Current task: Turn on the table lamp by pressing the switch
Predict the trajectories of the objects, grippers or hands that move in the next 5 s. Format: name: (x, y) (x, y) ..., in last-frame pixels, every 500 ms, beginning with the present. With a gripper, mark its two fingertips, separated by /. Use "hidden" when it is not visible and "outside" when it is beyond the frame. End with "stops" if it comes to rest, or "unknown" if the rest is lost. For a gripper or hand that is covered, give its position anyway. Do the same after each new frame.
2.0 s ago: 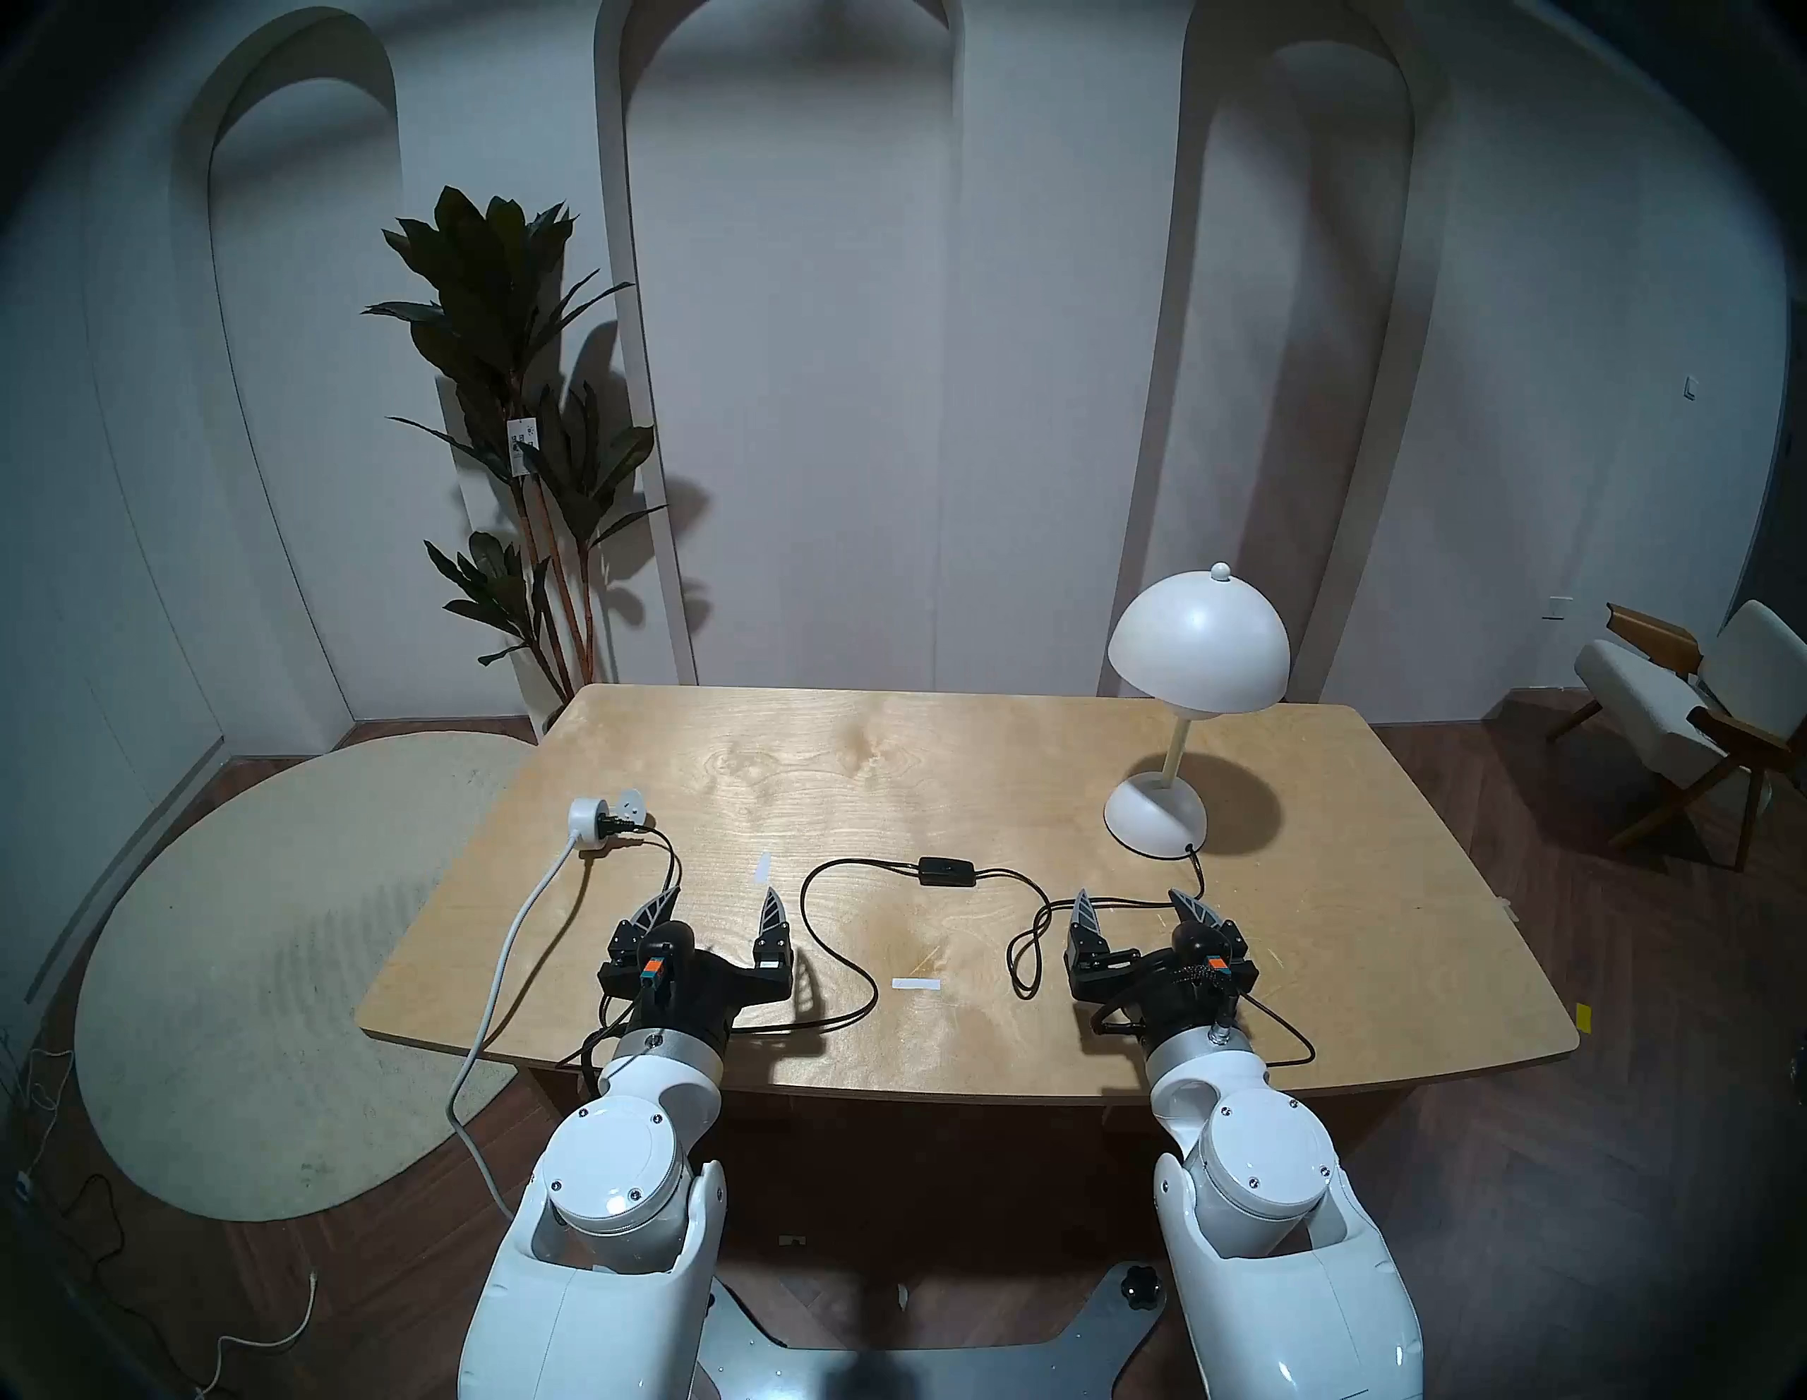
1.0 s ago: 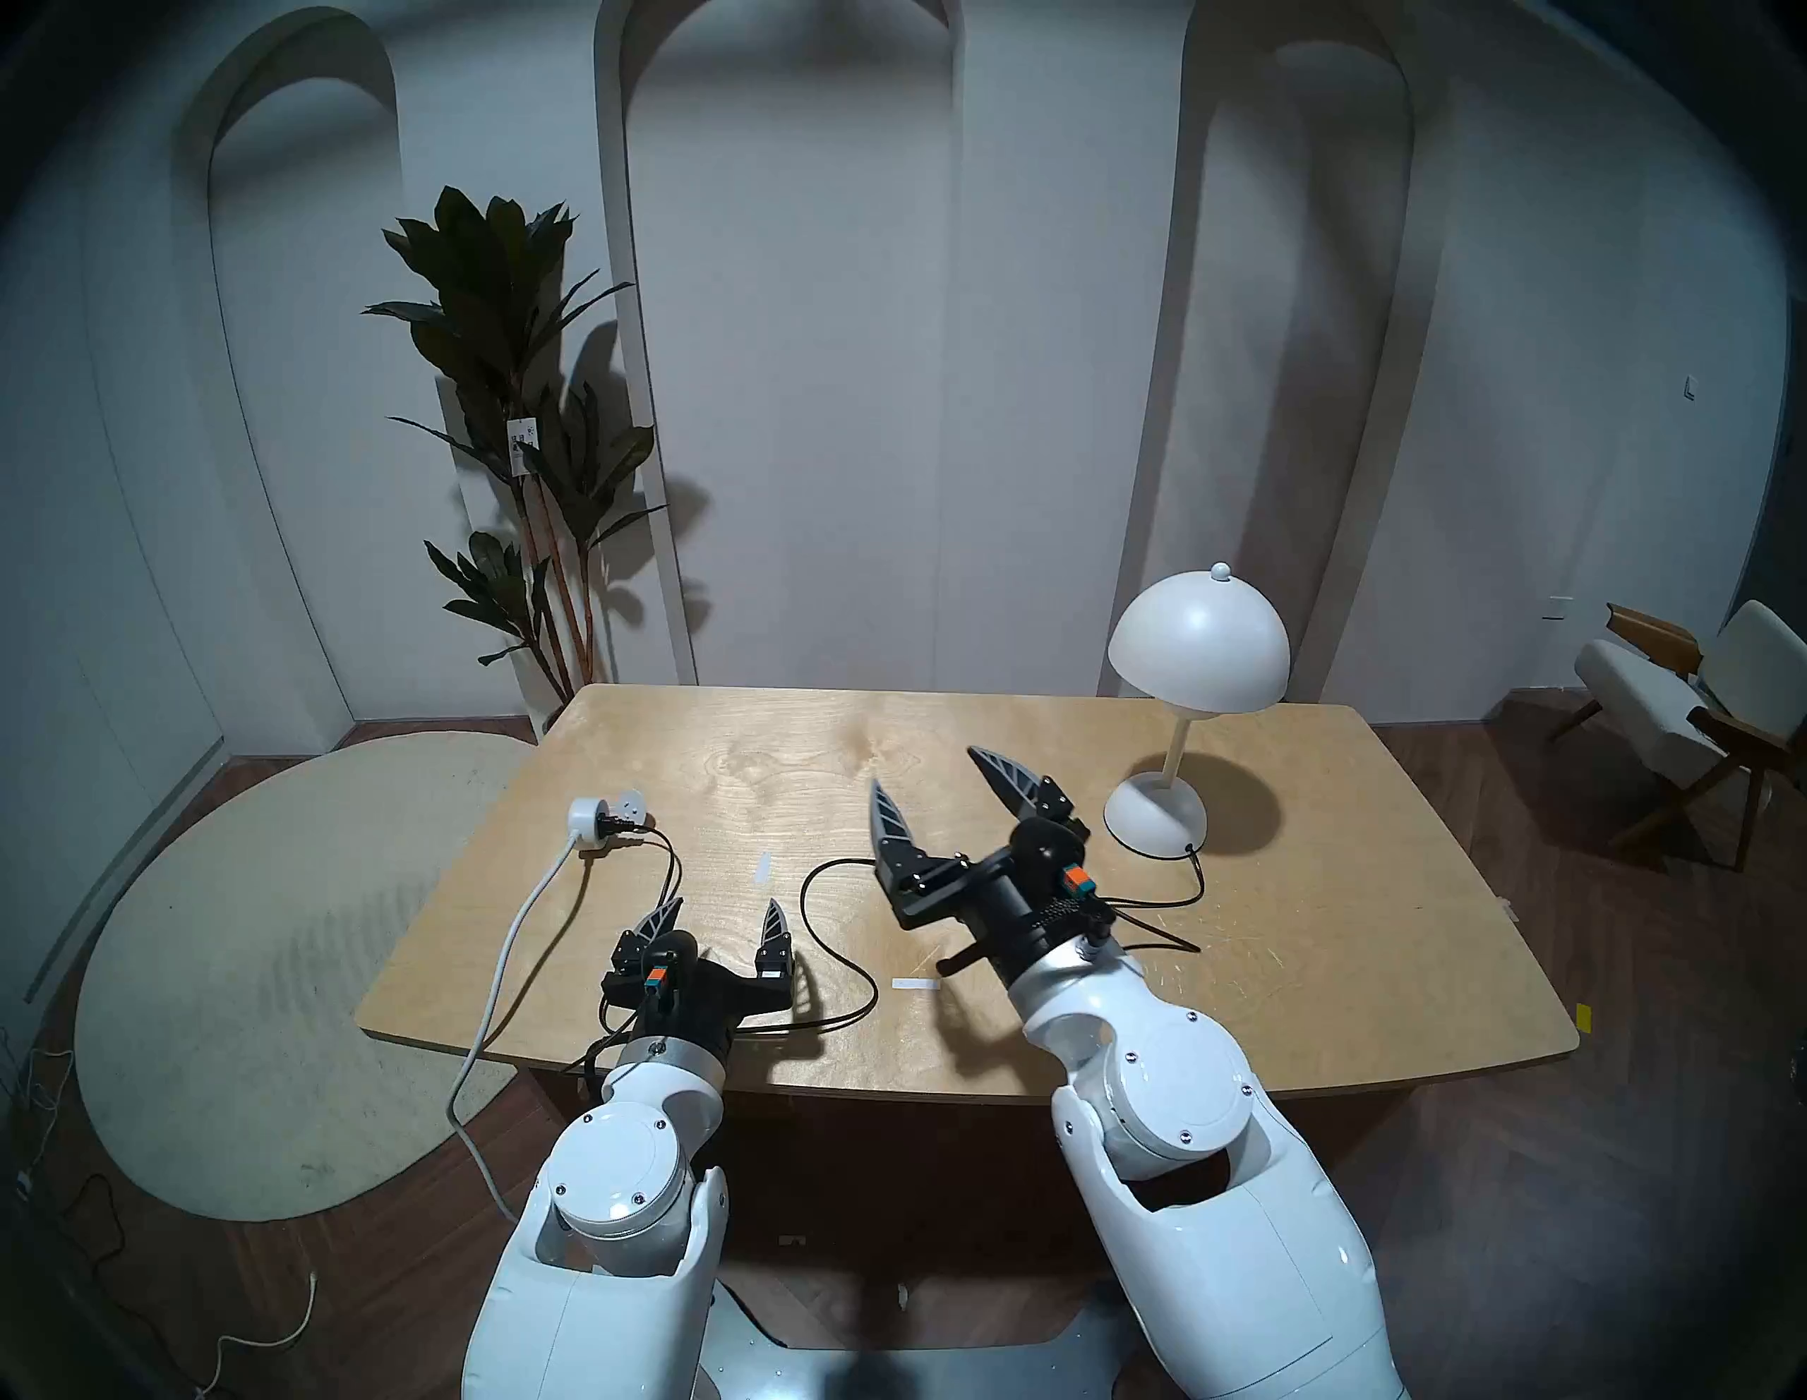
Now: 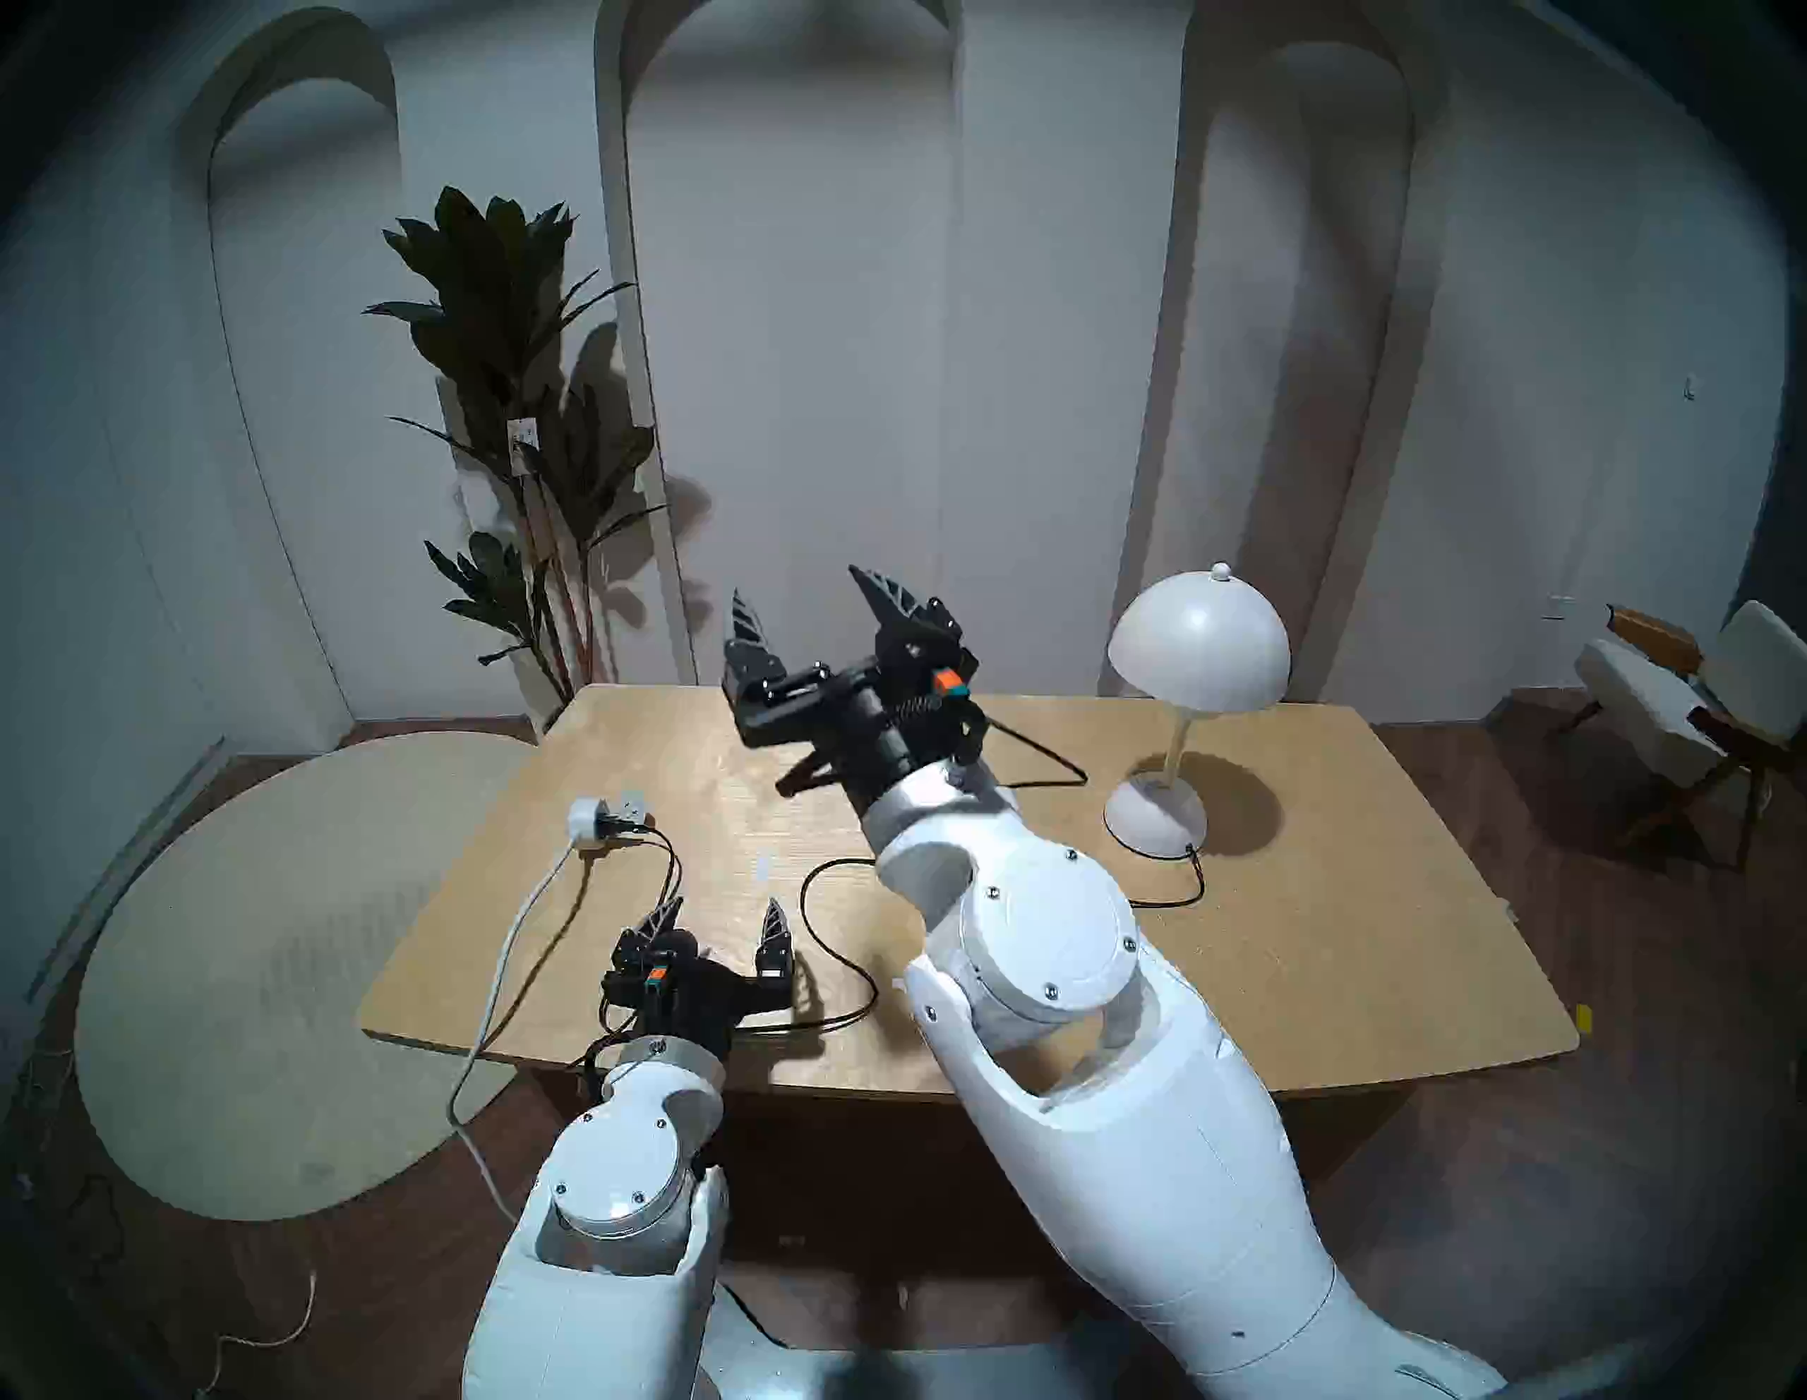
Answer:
robot's right gripper: (839, 567)/(728, 586) (872, 530)/(771, 511) (891, 568)/(824, 502) (901, 630)/(854, 547) (987, 607)/(942, 524) (981, 630)/(948, 551) (959, 657)/(938, 581) (948, 710)/(924, 639) (948, 740)/(924, 671) (940, 790)/(917, 723) (955, 801)/(935, 734)

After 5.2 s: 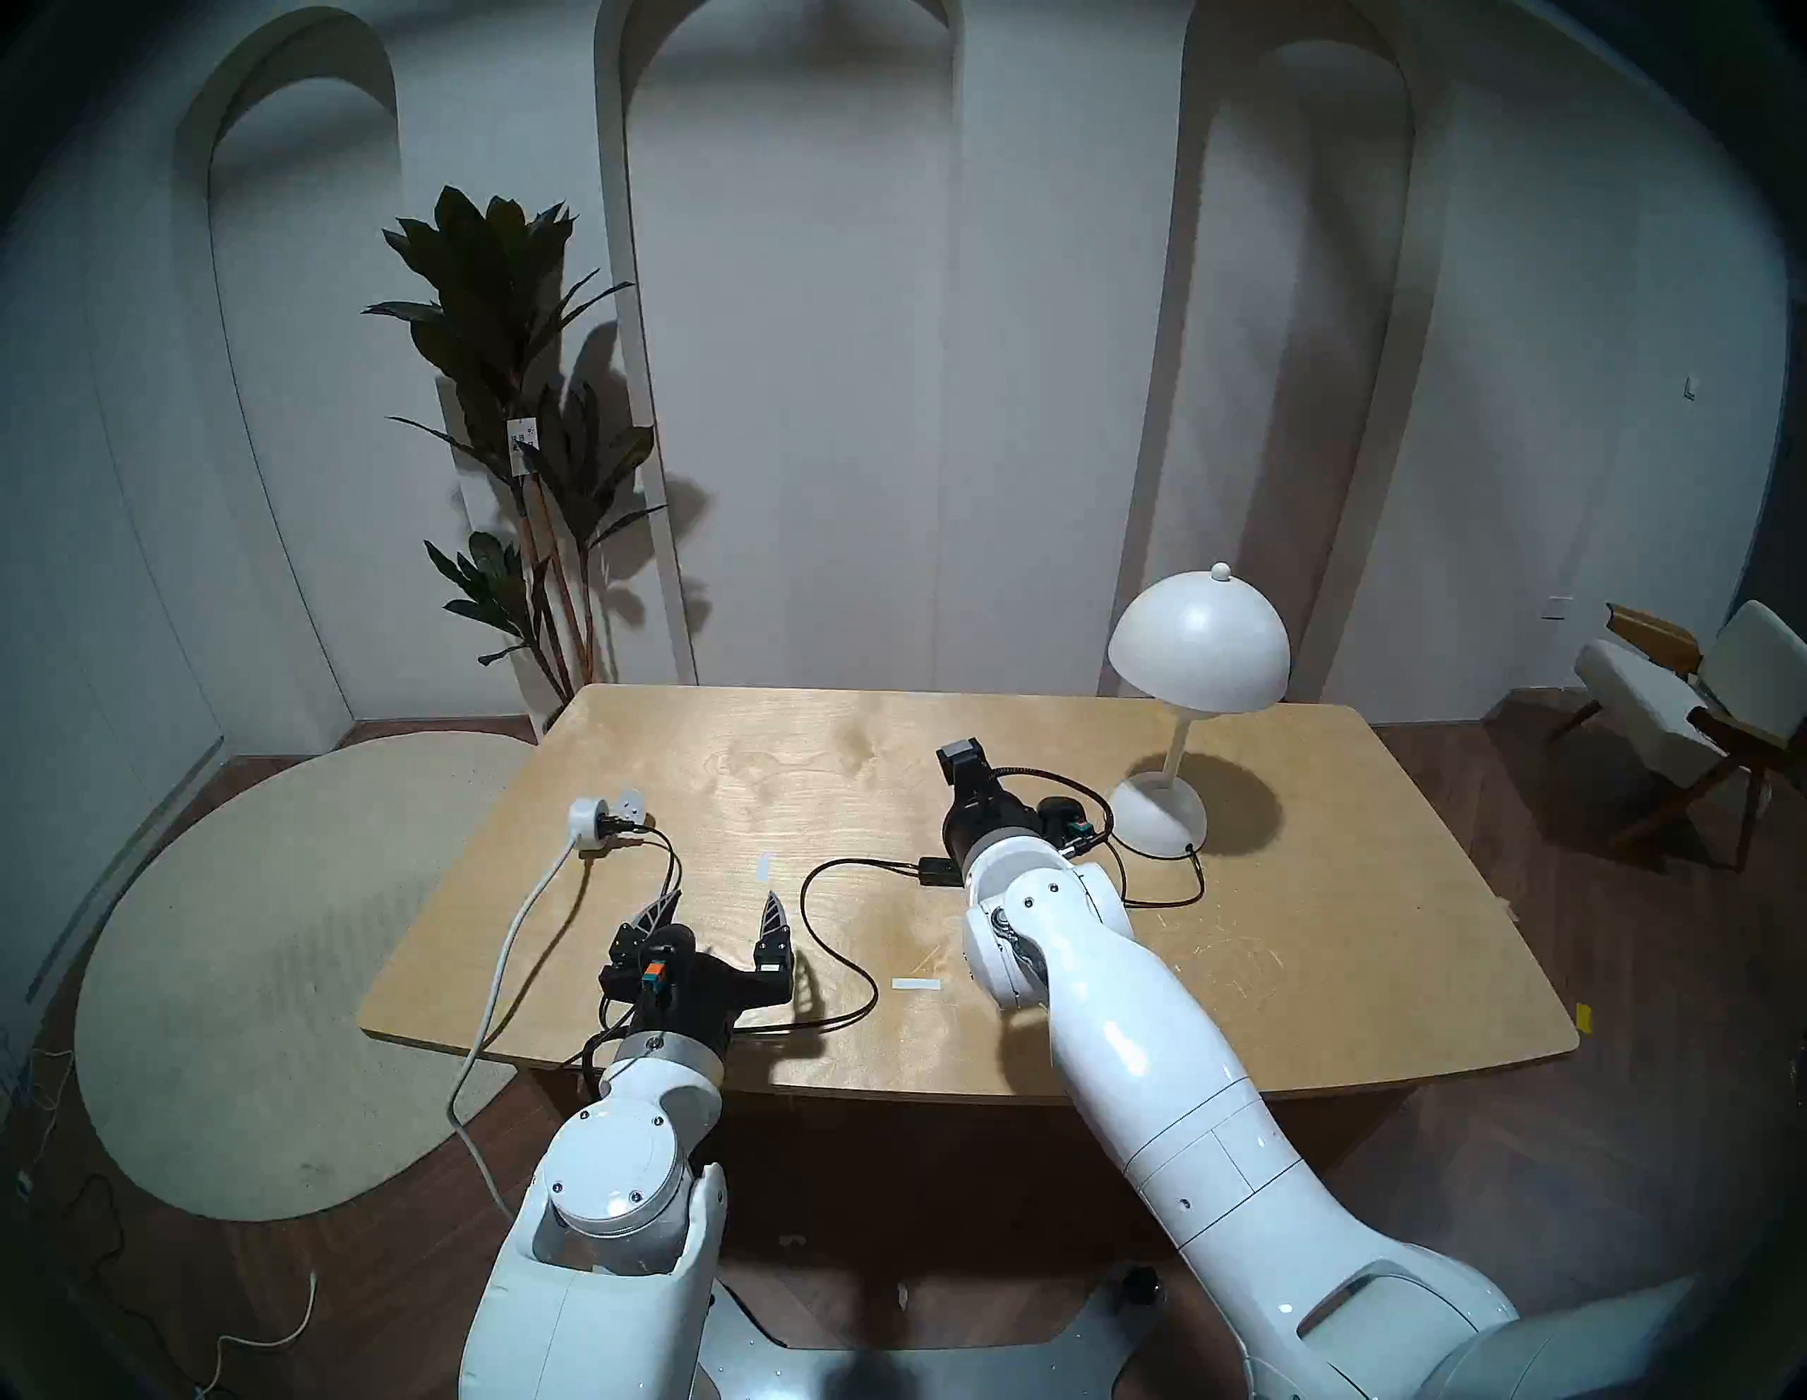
robot's right gripper: (956, 815)/(937, 749) (934, 811)/(912, 747) (934, 819)/(914, 755) (927, 840)/(906, 777) (946, 844)/(929, 781) (950, 844)/(942, 786) (953, 840)/(943, 776) (917, 730)/(887, 666) (1000, 669)/(941, 622) (1040, 630)/(955, 613) (1108, 589)/(1007, 589)

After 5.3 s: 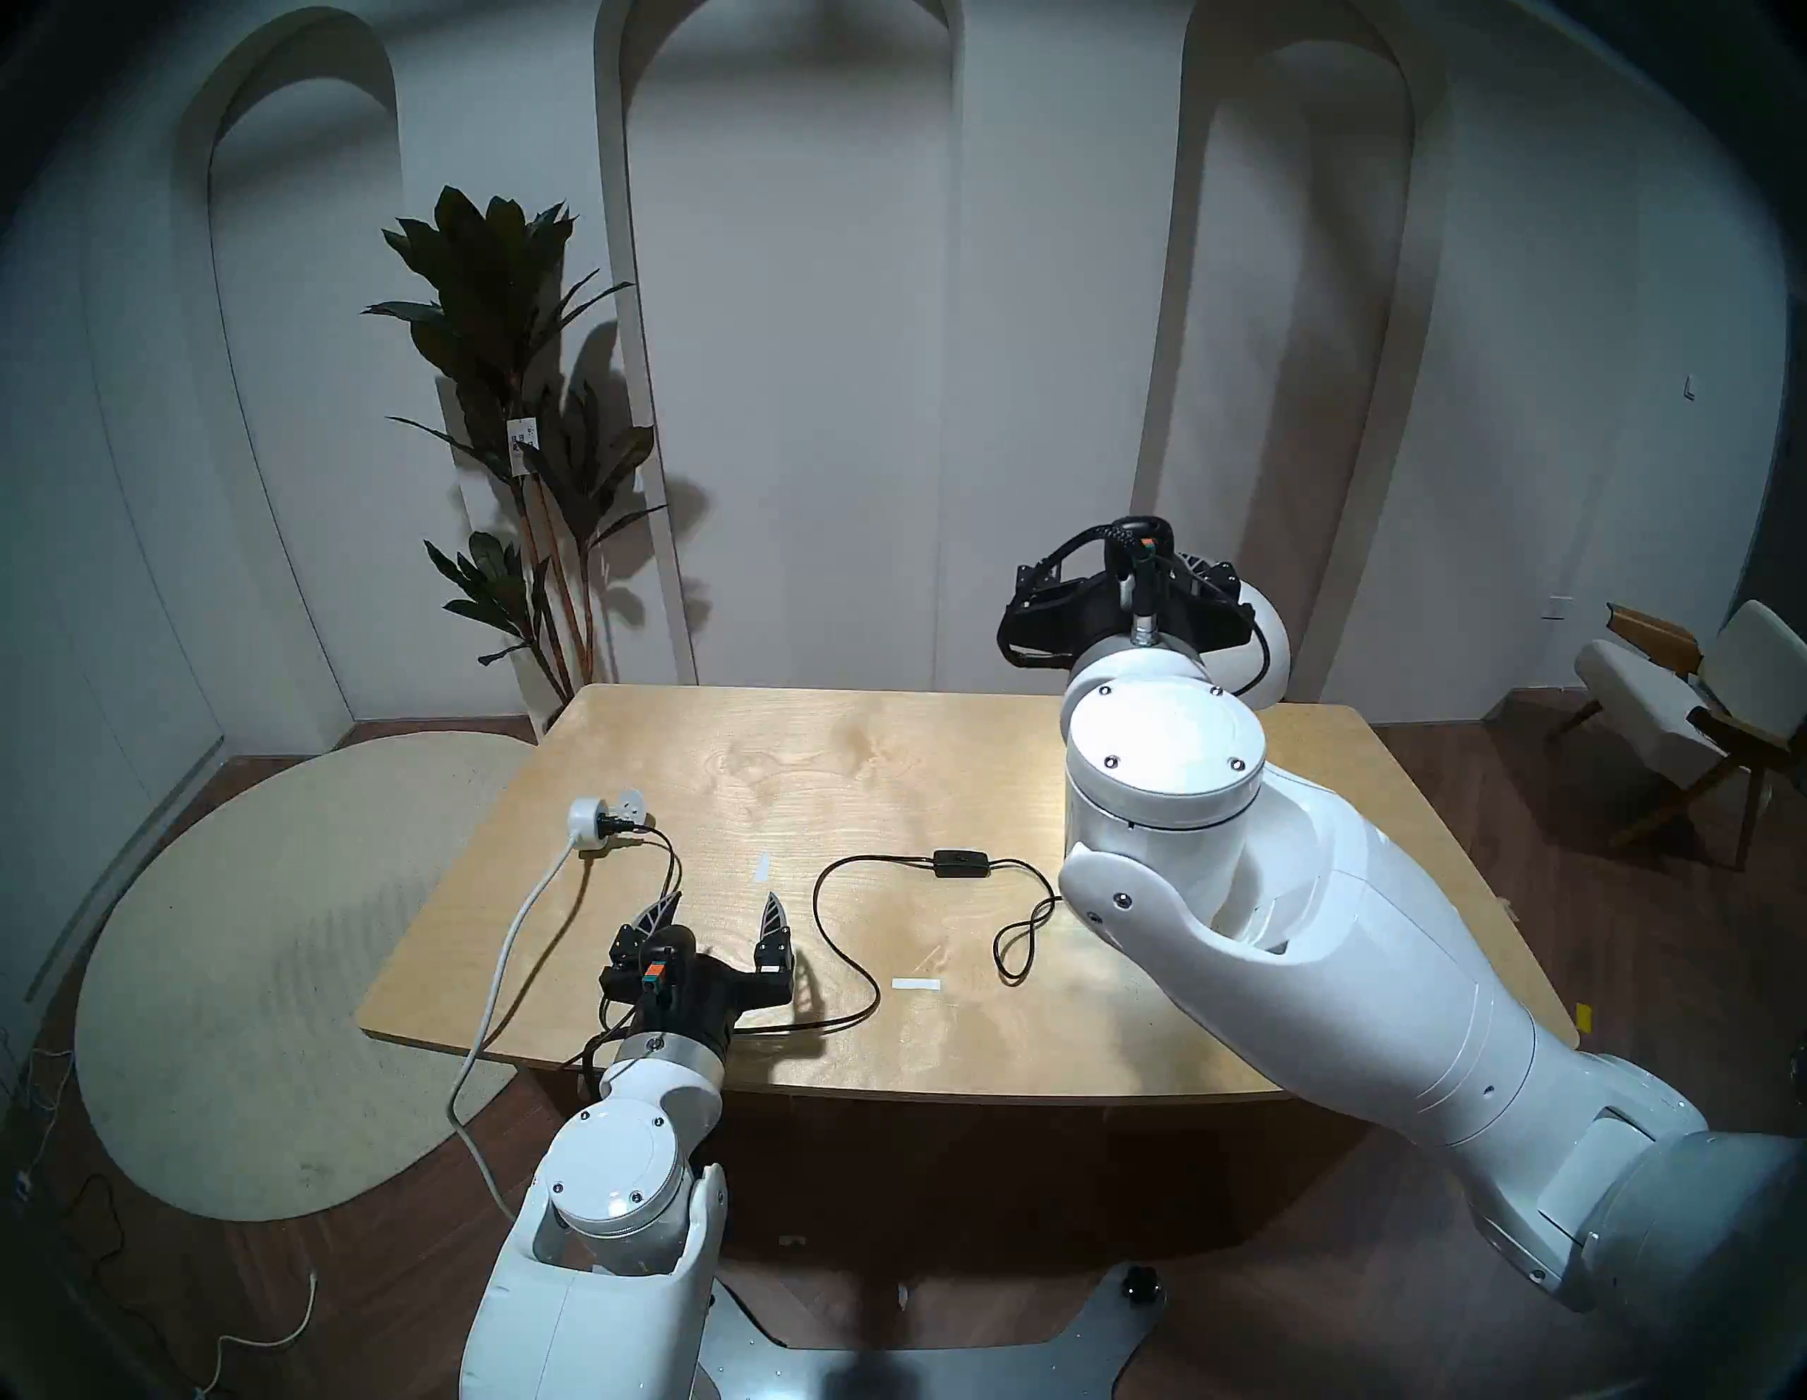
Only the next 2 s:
robot's right gripper: (1156, 554)/(1050, 556) (1186, 519)/(1078, 520) (1194, 491)/(1084, 492) (1212, 481)/(1102, 477) (1215, 484)/(1105, 476)

